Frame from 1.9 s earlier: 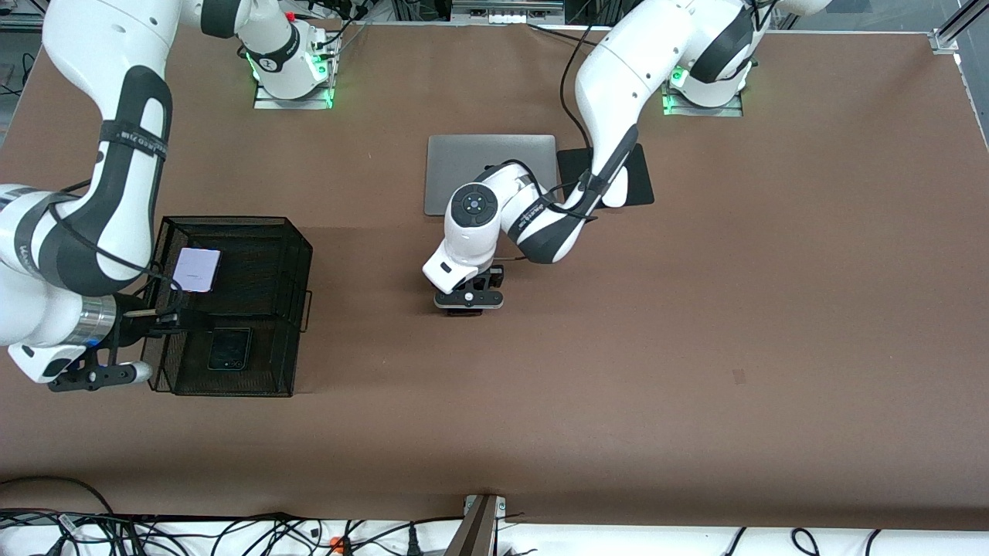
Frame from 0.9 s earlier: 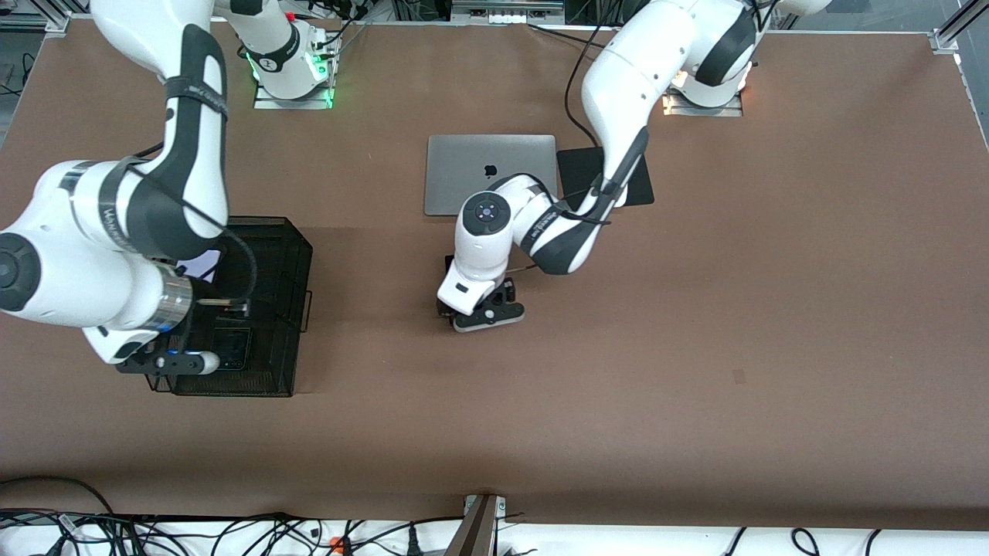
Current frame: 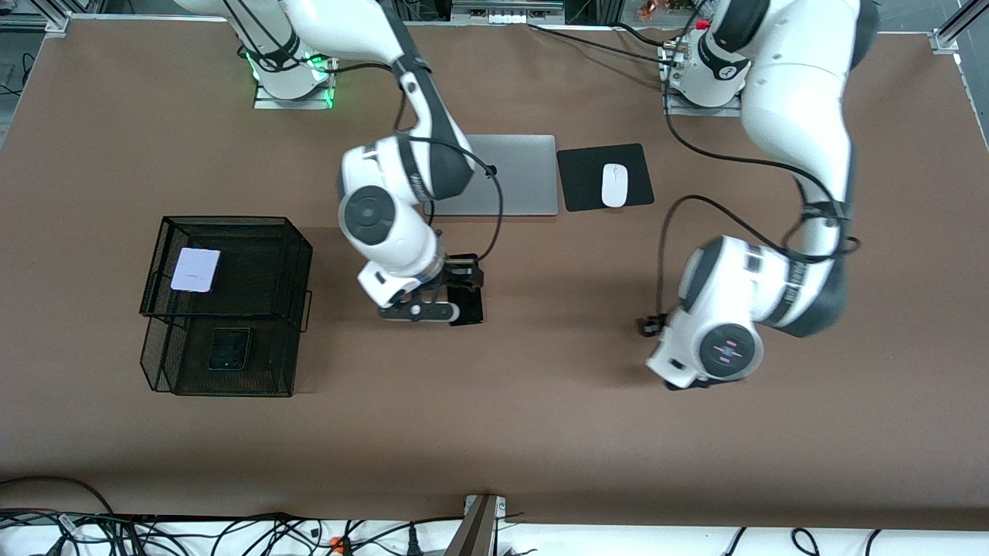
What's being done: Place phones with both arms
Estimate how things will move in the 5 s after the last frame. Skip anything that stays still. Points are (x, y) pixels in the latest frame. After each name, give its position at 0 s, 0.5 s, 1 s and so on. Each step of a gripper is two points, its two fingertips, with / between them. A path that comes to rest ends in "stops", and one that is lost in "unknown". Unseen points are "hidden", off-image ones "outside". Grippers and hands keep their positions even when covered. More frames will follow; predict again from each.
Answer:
black phone: (464, 289) (464, 289) (464, 289) (461, 289) (454, 291) (355, 287) (290, 268) (248, 244) (226, 260) (237, 265) (241, 266)
robot's left gripper: (652, 319)/(698, 311) (743, 321)/(789, 315) (777, 309)/(825, 301) (763, 308)/(811, 302) (755, 307)/(803, 302) (760, 309)/(808, 303) (763, 317)/(810, 311) (764, 317)/(812, 314) (773, 310)/(822, 313) (780, 308)/(829, 313) (786, 307)/(836, 311)
robot's right gripper: (426, 285)/(470, 286) (439, 285)/(479, 283) (443, 285)/(483, 282) (441, 289)/(480, 286) (446, 292)/(477, 289) (335, 299)/(373, 298) (224, 263)/(263, 261) (227, 248)/(266, 248) (212, 259)/(247, 259) (226, 263)/(259, 264) (228, 264)/(262, 266)

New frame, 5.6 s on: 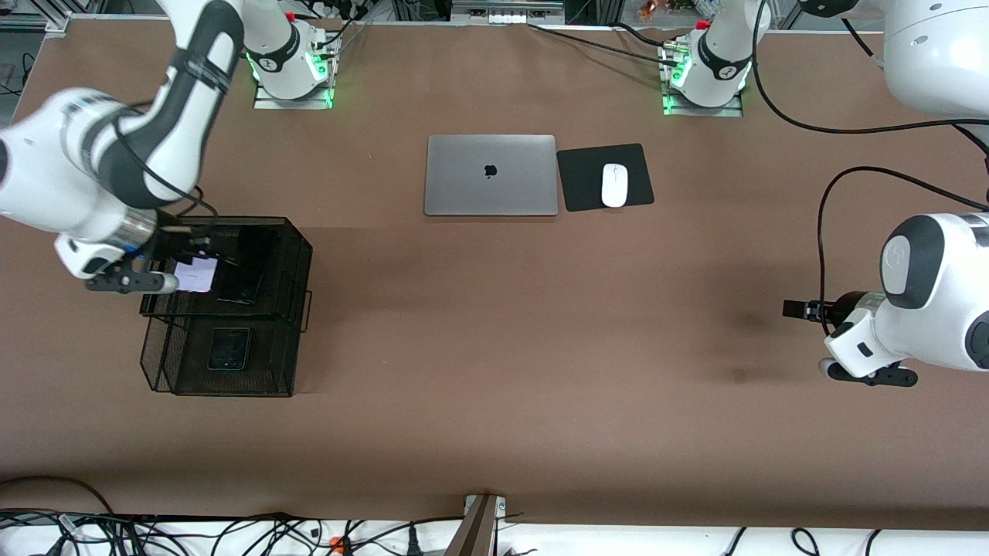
robot's left gripper: (788, 307)/(837, 311) (794, 306)/(844, 311) (832, 290)/(889, 295) (881, 225)/(950, 232) (849, 200)/(918, 209) (841, 199)/(907, 208) stops
robot's right gripper: (192, 258)/(236, 257) (126, 228)/(174, 225) (107, 242)/(157, 237) (103, 245)/(147, 248) (124, 241)/(170, 247) (135, 235)/(188, 238) (137, 241)/(188, 246) (153, 248)/(202, 252) (120, 248)/(174, 250) (95, 239)/(153, 241) (90, 225)/(146, 231)

